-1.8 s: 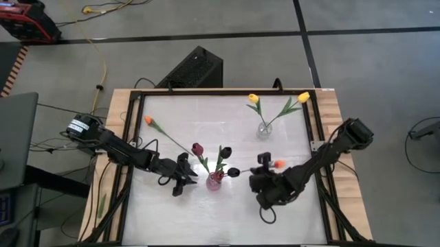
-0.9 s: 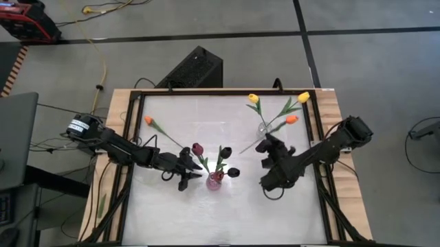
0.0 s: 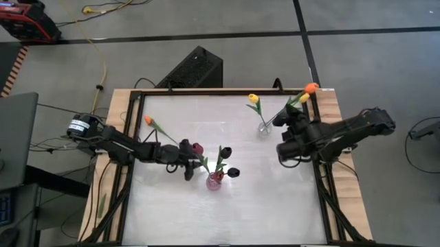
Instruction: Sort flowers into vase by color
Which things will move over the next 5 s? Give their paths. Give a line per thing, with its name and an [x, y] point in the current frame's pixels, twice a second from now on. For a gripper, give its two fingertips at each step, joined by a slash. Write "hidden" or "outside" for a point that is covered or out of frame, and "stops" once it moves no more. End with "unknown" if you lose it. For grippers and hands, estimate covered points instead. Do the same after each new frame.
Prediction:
orange tulip: [290, 106] [284, 108] [278, 111] [275, 113] [279, 113] [283, 114] stops
orange tulip: [166, 134] [166, 134] [166, 134] [166, 134] [166, 134] [166, 134] [166, 134] [166, 134] [168, 135] [171, 135] [185, 138]
robot's left gripper: [204, 158]/[205, 163] [206, 154]/[207, 159] [205, 155]/[206, 161] [205, 156]/[206, 161] [205, 155]/[206, 161] [205, 157]/[205, 163] [173, 137]/[172, 143] [171, 131]/[170, 136] [168, 134]/[167, 139] [169, 138]/[169, 138] [195, 136]/[195, 136]
robot's right gripper: [287, 105]/[287, 105] [286, 103]/[285, 103] [274, 111]/[273, 111] [273, 115]/[268, 113] [272, 138]/[266, 131] [260, 172]/[260, 162] [264, 186]/[263, 176] [260, 190]/[259, 180] [259, 190]/[259, 180] [258, 191]/[257, 181] [256, 186]/[254, 176]

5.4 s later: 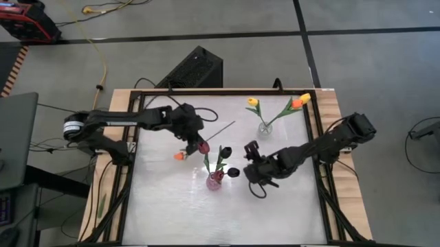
orange tulip: [201, 143] [208, 158] [209, 159] [210, 161] [216, 165] [236, 144] [256, 123] [260, 118] [260, 116] [262, 111] [270, 100]
robot's left gripper: [204, 142]/[204, 142] [214, 156]/[214, 156] [213, 159]/[213, 159] [215, 157]/[215, 157] [215, 144]/[215, 146] [213, 135]/[214, 138] [213, 140]/[213, 142] stops
robot's right gripper: [248, 167]/[245, 159] [237, 153]/[235, 146] [227, 153]/[225, 148] [224, 149]/[224, 148] [229, 167]/[229, 167] [249, 147]/[249, 147] [258, 127]/[258, 126] [258, 119]/[258, 119] [259, 120]/[260, 119] [262, 119]/[262, 119] [269, 112]/[269, 112]

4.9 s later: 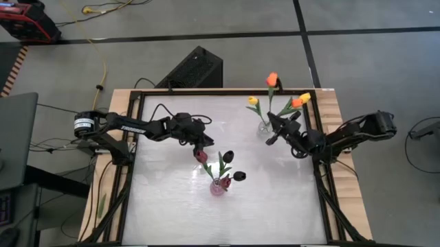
orange tulip: [270, 102] [268, 95] [266, 96] [265, 98] [264, 103] [262, 109] stops
robot's left gripper: [213, 141]/[214, 143] [214, 141]/[214, 143] [213, 141]/[214, 144] [213, 142]/[214, 145] [213, 143]/[213, 145] [213, 143]/[213, 145] [213, 143]/[213, 145] [209, 144]/[209, 147] [196, 135]/[196, 138] [183, 138]/[183, 141] [175, 137]/[175, 140]
robot's right gripper: [268, 114]/[268, 114] [266, 109]/[267, 108] [266, 110]/[266, 110] [264, 114]/[264, 114] [263, 116]/[264, 115] [266, 118]/[269, 117] [266, 127]/[268, 125] [247, 159]/[248, 156] [247, 156]/[248, 153] [255, 135]/[255, 133] [263, 142]/[263, 141]

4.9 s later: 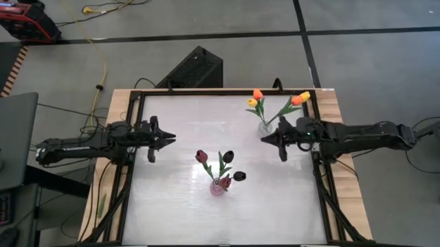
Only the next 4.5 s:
robot's right gripper: [260, 140]/[260, 140] [266, 144]/[266, 143] [266, 148]/[266, 148] stops

